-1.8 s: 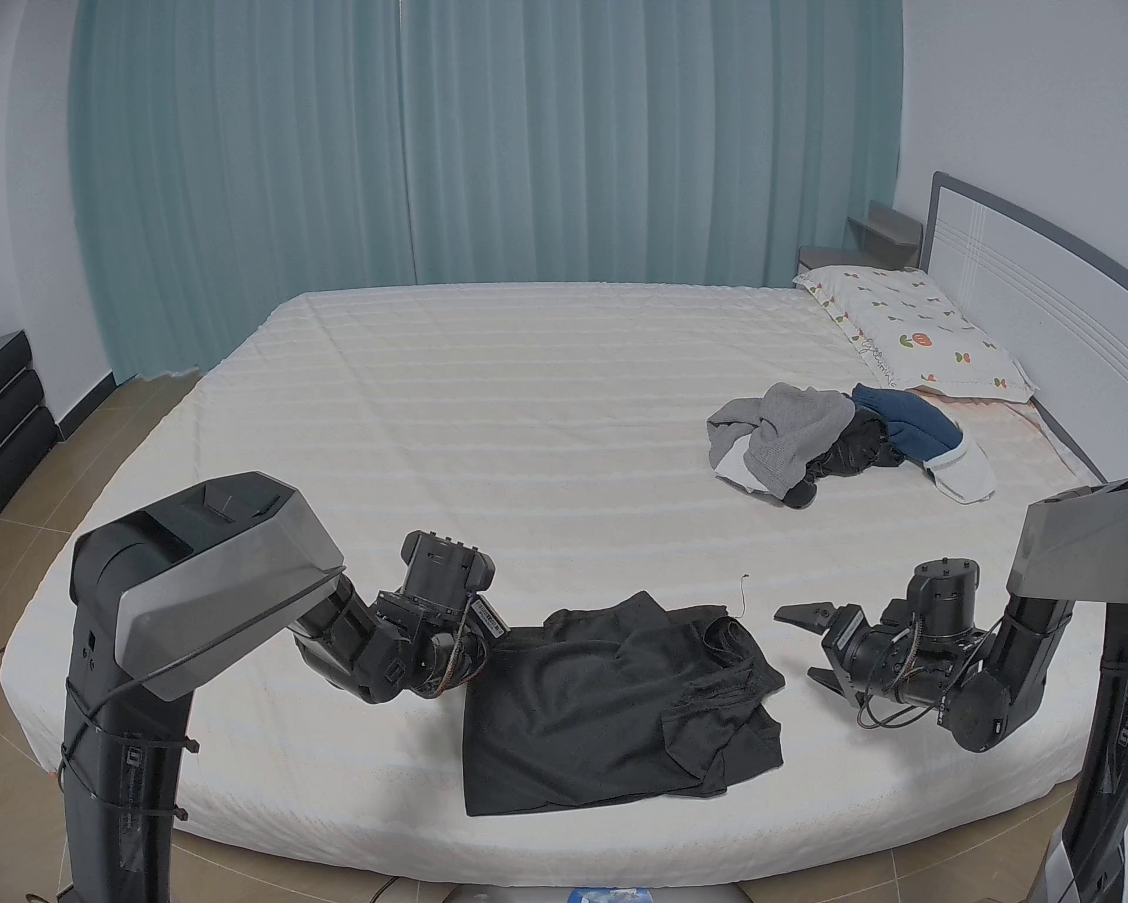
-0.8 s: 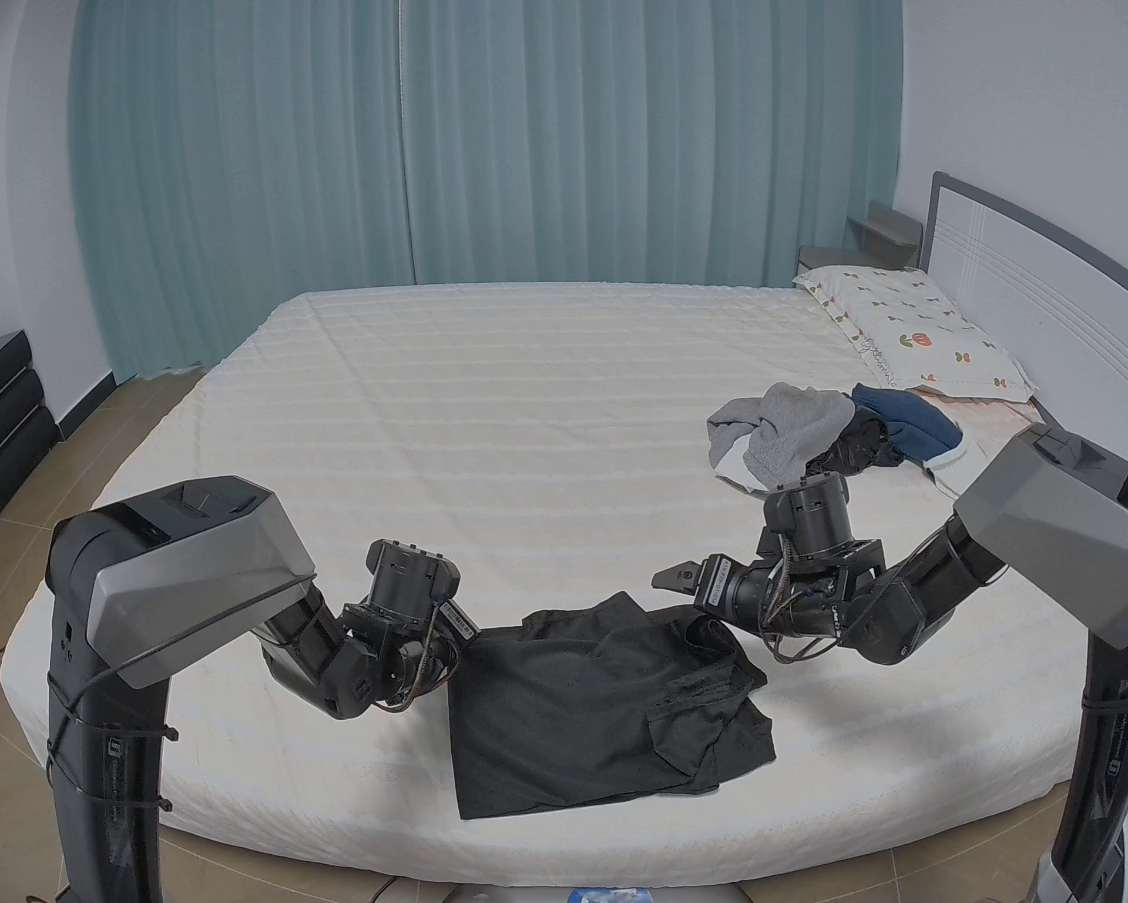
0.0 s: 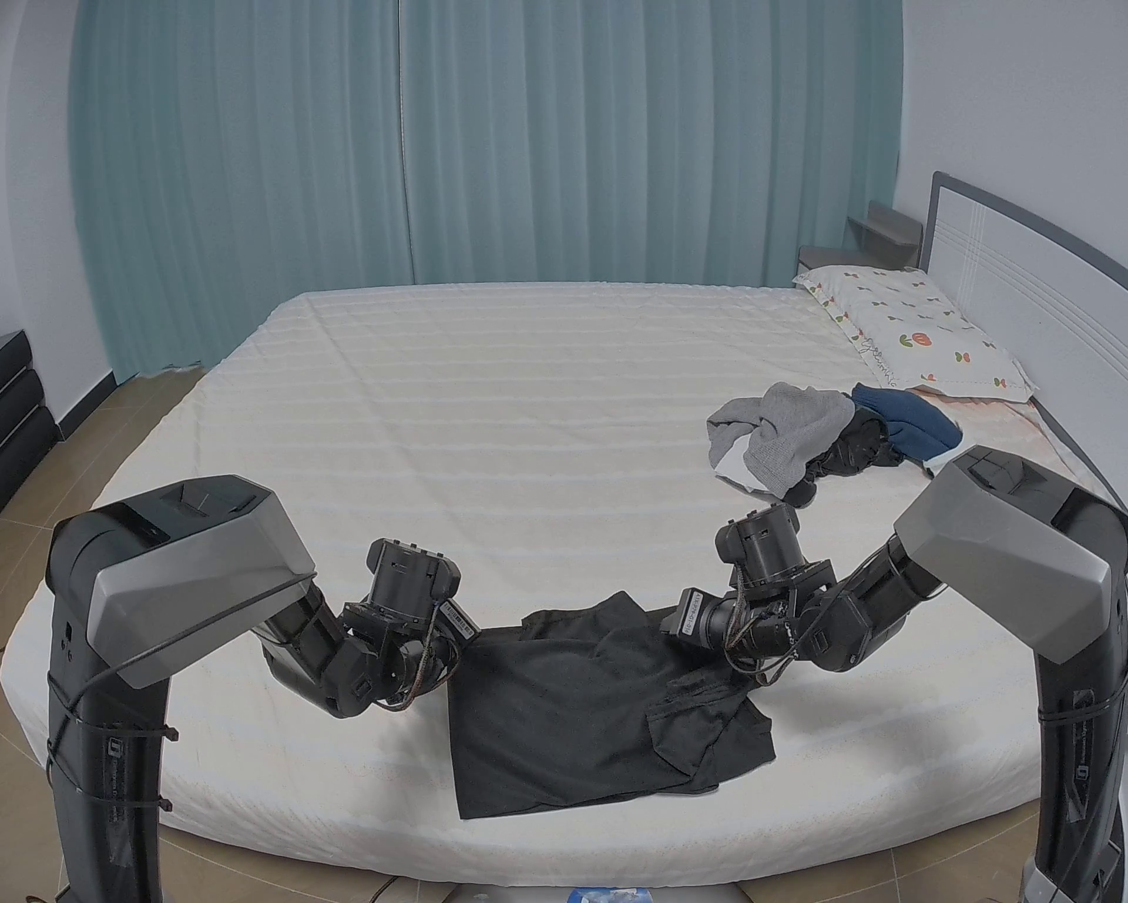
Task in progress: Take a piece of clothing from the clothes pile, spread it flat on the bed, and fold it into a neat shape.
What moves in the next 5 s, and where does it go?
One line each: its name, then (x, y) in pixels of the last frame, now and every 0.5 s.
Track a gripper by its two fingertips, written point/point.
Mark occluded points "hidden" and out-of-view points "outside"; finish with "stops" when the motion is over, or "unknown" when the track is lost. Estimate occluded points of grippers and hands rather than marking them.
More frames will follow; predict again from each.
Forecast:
robot's right gripper: (676, 614)/(696, 622) (733, 599)/(737, 600) (704, 568)/(761, 604) (618, 593)/(684, 643) (579, 645)/(650, 695) (634, 679)/(709, 719) (704, 676)/(777, 711) (649, 681)/(731, 703) (694, 712)/(698, 713) (764, 731)/(768, 731) (795, 740)/(799, 741)

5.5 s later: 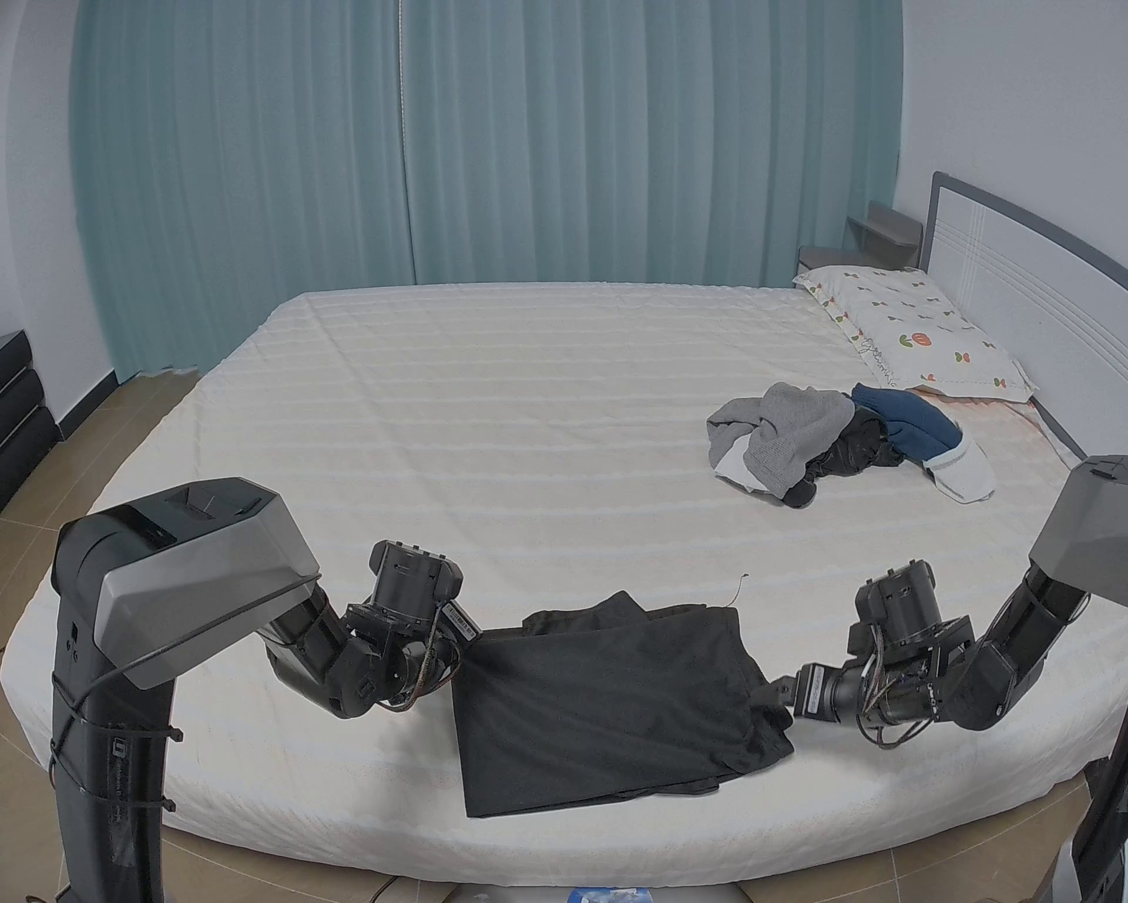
robot's left gripper: (448, 642)/(451, 639) (448, 642)/(451, 639) (448, 642)/(451, 639) (448, 642)/(451, 639) (448, 648)/(454, 643) (420, 670)/(477, 620) (406, 661)/(458, 604) stops
robot's right gripper: (754, 676)/(822, 693) (731, 592)/(782, 623) (703, 585)/(745, 613) (731, 578)/(734, 579) (731, 573)/(734, 575) (723, 564)/(768, 600) (749, 667)/(798, 700) (752, 714)/(782, 727) (773, 724)/(777, 725) (756, 719)/(800, 734) (755, 677)/(808, 702)

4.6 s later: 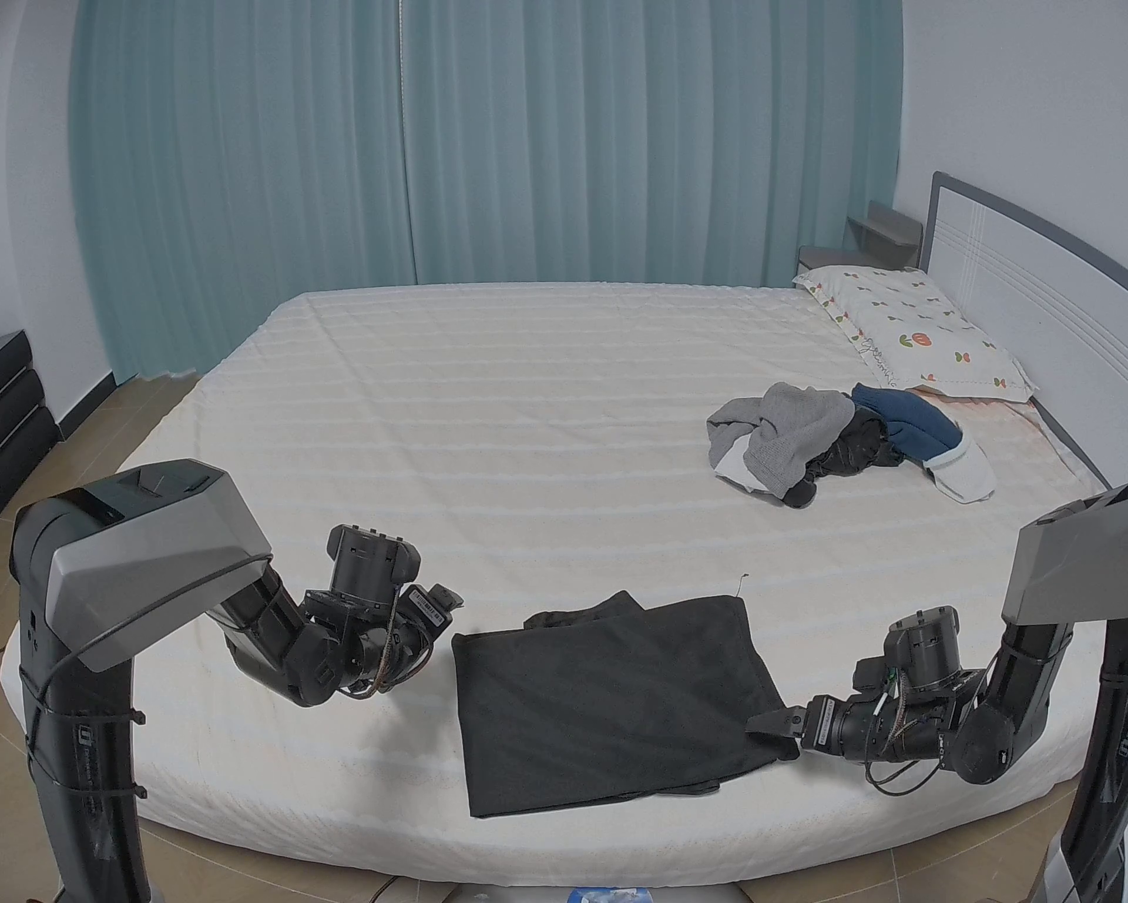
robot's left gripper: (405, 661)/(457, 603) (408, 662)/(460, 605) (423, 665)/(479, 611) (430, 666)/(487, 614) (442, 658)/(500, 608) (459, 637)/(463, 634) (454, 624)/(457, 621) (454, 624)/(457, 621) (429, 650)/(483, 597) (424, 679)/(485, 630) (455, 697)/(527, 669)
robot's right gripper: (752, 711)/(807, 731) (756, 671)/(807, 701) (764, 622)/(804, 669) (735, 586)/(777, 632) (706, 572)/(747, 612) (726, 581)/(728, 583) (731, 570)/(733, 572) (730, 575)/(732, 577) (715, 552)/(754, 593) (767, 578)/(803, 629) (801, 599)/(825, 655)

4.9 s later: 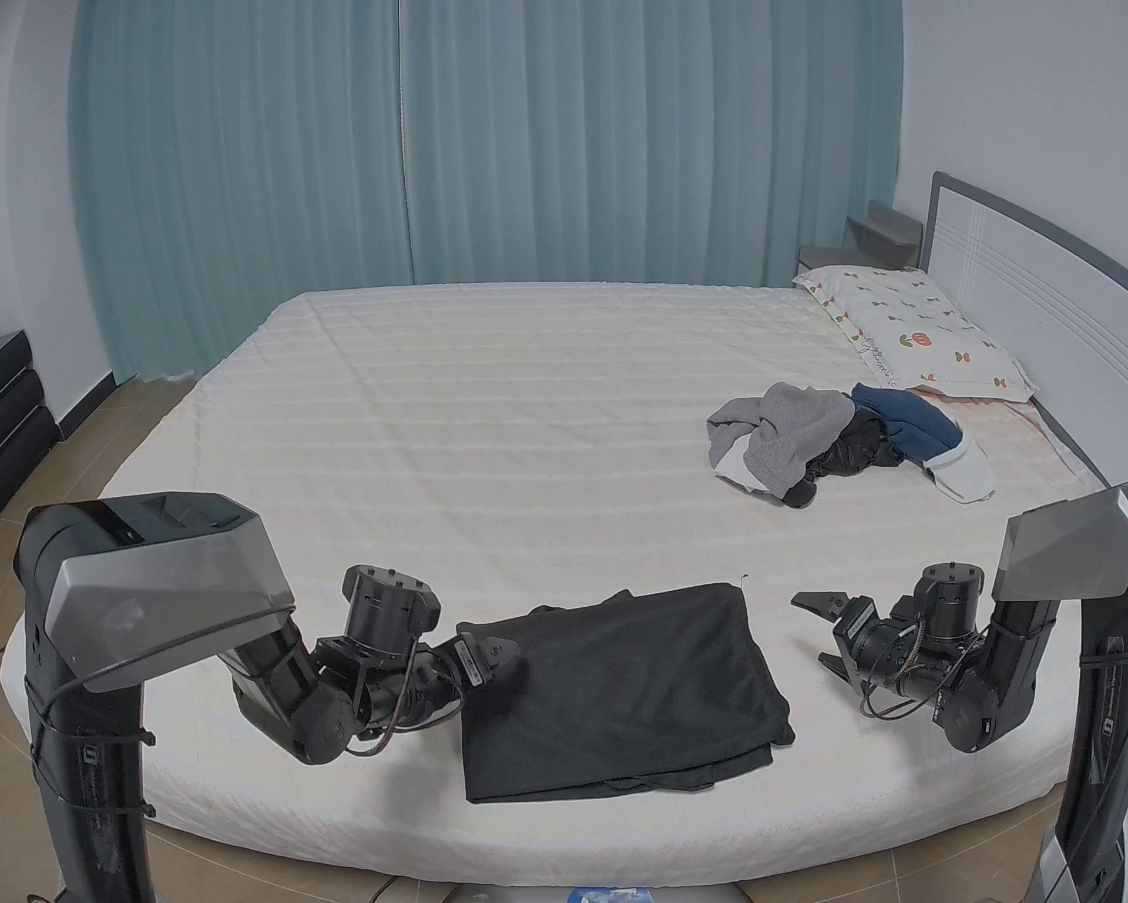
black garment: (617, 695) (617, 695) (614, 695) (612, 689) (609, 676) (607, 672) (611, 678) (610, 683) (610, 687) (611, 690) (606, 697)
robot's left gripper: (448, 688)/(518, 656) (467, 702)/(517, 685) (479, 699)/(484, 697) (477, 696)/(481, 695) (476, 687)/(481, 685) (471, 677)/(475, 675) (463, 667)/(468, 665) (458, 663)/(462, 661) (457, 665)/(461, 663) (458, 669)/(462, 667) (432, 682)/(486, 658)

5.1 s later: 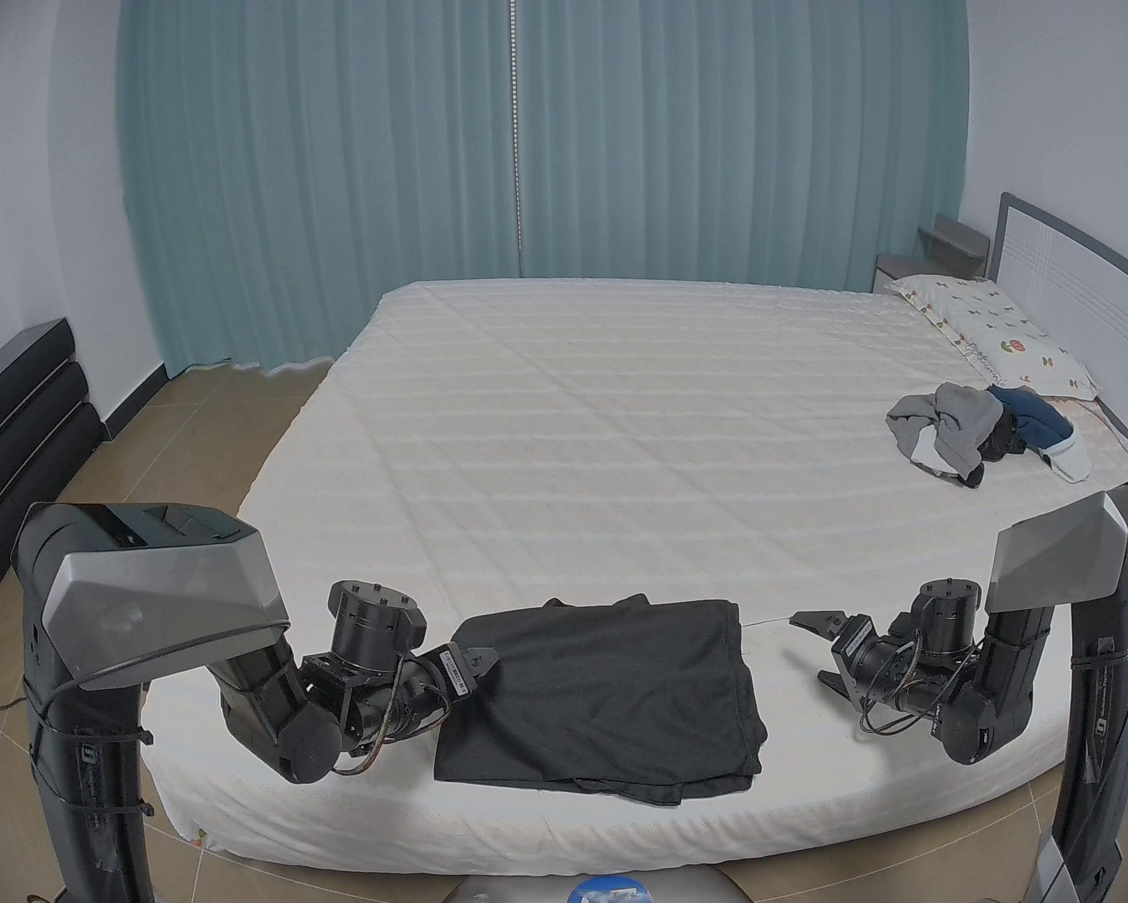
robot's left gripper: (425, 685)/(494, 655) (400, 670)/(470, 638) (311, 607)/(381, 569) (247, 571)/(317, 525) (143, 532)/(216, 487) (28, 586)/(88, 557) outside/(4, 626) outside outside/(34, 715) (40, 742)/(115, 779) (54, 753)/(130, 793)
robot's right gripper: (797, 612)/(823, 666) (797, 612)/(823, 667) (801, 610)/(827, 664) (853, 557)/(887, 606) (973, 496)/(1012, 529) (1039, 557)/(1072, 573) (1059, 743)/(1098, 693) (1084, 776)/outside (1096, 730)/outside (1070, 748)/outside (1052, 766)/(1113, 725)

